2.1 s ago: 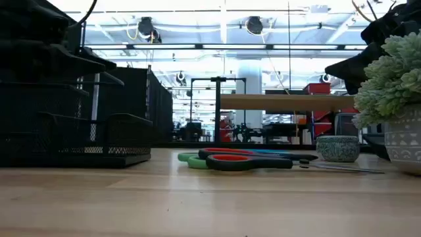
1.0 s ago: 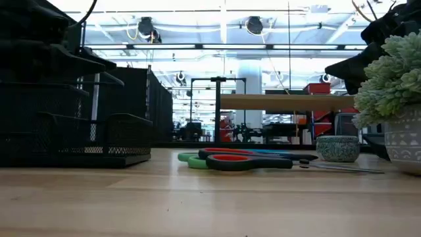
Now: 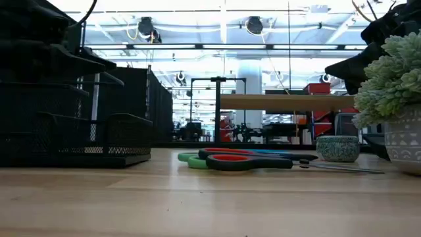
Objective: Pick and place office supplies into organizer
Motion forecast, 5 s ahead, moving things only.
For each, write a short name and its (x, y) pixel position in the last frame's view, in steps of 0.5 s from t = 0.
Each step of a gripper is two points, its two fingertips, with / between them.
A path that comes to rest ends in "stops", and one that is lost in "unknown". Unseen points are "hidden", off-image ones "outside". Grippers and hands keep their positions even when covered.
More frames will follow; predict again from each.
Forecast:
left gripper: (105, 67)/(116, 65) (105, 67)/(116, 65) (106, 67)/(117, 65) (106, 66)/(117, 64) (106, 65)/(116, 65) (109, 58)/(113, 69) (117, 45)/(123, 59) (133, 53)/(138, 63) (133, 83)/(142, 89) (123, 116)/(131, 117) (113, 148)/(121, 146)

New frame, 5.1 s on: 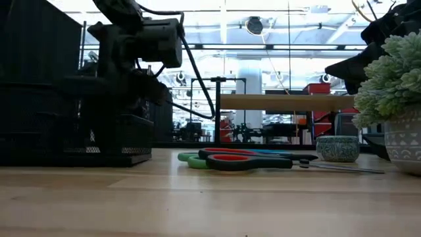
black mesh desk organizer: (75, 128) (85, 123) (94, 117) (105, 114) (121, 123) (133, 131) (133, 131) (133, 131) (133, 131) (133, 131) (139, 130)
red and black scissors: (273, 161) (273, 161) (273, 161) (274, 161) (277, 161) (280, 161) (280, 161) (280, 161) (280, 161) (280, 161) (285, 162)
left gripper: (111, 154)/(118, 151) (128, 136)/(135, 133) (147, 114)/(153, 111) (164, 101)/(169, 99) (174, 126)/(179, 124) (181, 136)/(186, 135) (178, 86)/(182, 87) (137, 63)/(140, 64) (109, 67)/(113, 67) stops
right gripper: (325, 69)/(326, 72) (325, 69)/(326, 72) (325, 69)/(326, 72) (325, 69)/(326, 72) (325, 69)/(326, 72) (325, 69)/(326, 71) (325, 66)/(326, 68) (315, 48)/(315, 56) (273, 62)/(269, 68) (216, 101)/(214, 96) (199, 140)/(197, 135)

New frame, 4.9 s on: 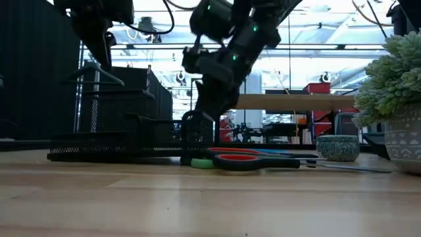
black mesh desk organizer: (133, 131) (152, 130) (161, 111) (189, 59) (215, 42) (232, 58) (249, 74) (254, 81) (253, 83) stops
red and black scissors: (280, 161) (293, 166) (295, 169) stops
green scissors: (237, 161) (244, 160) (249, 160) stops
left gripper: (108, 69)/(112, 70) (108, 70)/(112, 70) (109, 70)/(113, 70) (114, 69)/(118, 69) (121, 66)/(124, 66) (128, 64)/(131, 64) (135, 62)/(138, 61) (137, 61)/(141, 60) (137, 61)/(141, 59) (137, 61)/(141, 59) (167, 70)/(171, 69)
right gripper: (196, 130)/(195, 125) (206, 152)/(204, 148) (203, 134)/(201, 130) (221, 79)/(219, 76) (242, 59)/(240, 57) (252, 73)/(250, 71) (261, 86)/(260, 85) (263, 92)/(262, 91) (260, 93)/(259, 92) (266, 79)/(264, 76) (283, 36)/(280, 33)

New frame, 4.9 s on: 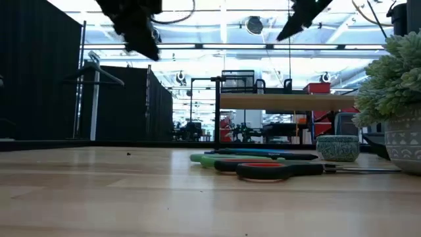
left gripper: (155, 61)/(159, 59) (216, 109)/(219, 107) (221, 124)/(224, 122) (220, 123)/(222, 121) (219, 123)/(221, 121) (219, 122)/(222, 120) (212, 111)/(215, 109) (194, 85)/(198, 83) (189, 86)/(192, 84) stops
right gripper: (279, 41)/(276, 39) (297, 15)/(296, 9) (297, 11)/(298, 5) (298, 18)/(299, 11) (299, 24)/(299, 18) (296, 36)/(297, 29) (286, 62)/(286, 56) (266, 108)/(262, 105) (246, 139)/(242, 137) (246, 152)/(243, 149) (247, 153)/(245, 151)

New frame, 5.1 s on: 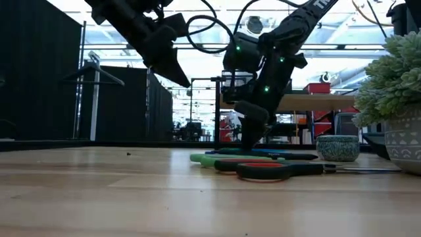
light blue pen: (254, 151) (249, 102) (241, 28) (236, 39) (232, 57) (227, 66) (228, 77) (237, 81) (241, 81) stops
right gripper: (247, 153)/(245, 151) (242, 101)/(240, 99) (235, 20)/(234, 17) (234, 33)/(233, 30) (229, 49)/(228, 47) (224, 60)/(223, 58) (220, 64)/(225, 64) (221, 59)/(227, 62) (230, 46)/(236, 49) (252, 58)/(258, 59) (279, 69)/(283, 71)

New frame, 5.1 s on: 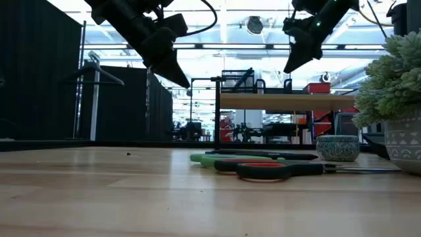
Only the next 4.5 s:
black pen: (268, 155) (268, 155) (268, 155) (268, 155) (268, 155) (268, 155) (264, 138) (254, 96) (244, 53) (233, 33)
left gripper: (187, 88)/(190, 86) (187, 88)/(190, 86) (187, 88)/(190, 86) (187, 88)/(190, 86) (187, 87)/(191, 85) (187, 87)/(191, 85) (187, 86)/(191, 84) (187, 83)/(190, 81) (186, 81)/(190, 79) (183, 73)/(187, 71)
right gripper: (284, 72)/(288, 73) (284, 80)/(287, 81) (284, 88)/(286, 89) (277, 98)/(276, 99) (274, 138)/(267, 139) (272, 150)/(265, 149) (265, 140)/(259, 137) (252, 96)/(248, 93) (239, 52)/(237, 49) (230, 29)/(229, 27)

